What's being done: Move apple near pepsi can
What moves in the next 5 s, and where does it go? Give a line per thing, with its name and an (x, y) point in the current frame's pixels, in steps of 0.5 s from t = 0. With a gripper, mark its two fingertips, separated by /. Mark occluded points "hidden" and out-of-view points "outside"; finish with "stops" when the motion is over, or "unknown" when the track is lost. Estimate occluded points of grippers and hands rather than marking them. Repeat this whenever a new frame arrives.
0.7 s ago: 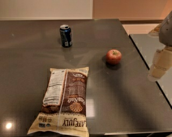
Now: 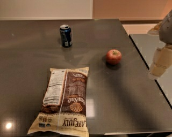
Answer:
red apple: (114, 57) (114, 57) (114, 57) (114, 57) (114, 57) (114, 57) (114, 57) (113, 56) (112, 54) (106, 48) (100, 44)
robot gripper: (152, 77)/(149, 33) (146, 70)/(144, 31) (139, 64)/(139, 30) (133, 62)/(135, 31) (127, 62)/(131, 34) (121, 65)/(125, 38) (116, 67)/(120, 43) (113, 66)/(116, 47) (111, 62)/(113, 48) (105, 55)/(107, 42) (98, 51)/(101, 38)

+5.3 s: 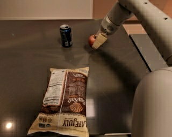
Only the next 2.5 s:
red apple: (96, 41) (88, 40) (84, 41) (81, 42) (79, 43) (79, 44)
robot gripper: (94, 48)/(97, 36) (87, 46)/(89, 34) (83, 47)/(85, 35) (80, 48)/(82, 37) (79, 49)/(81, 37) (78, 49)/(81, 37)

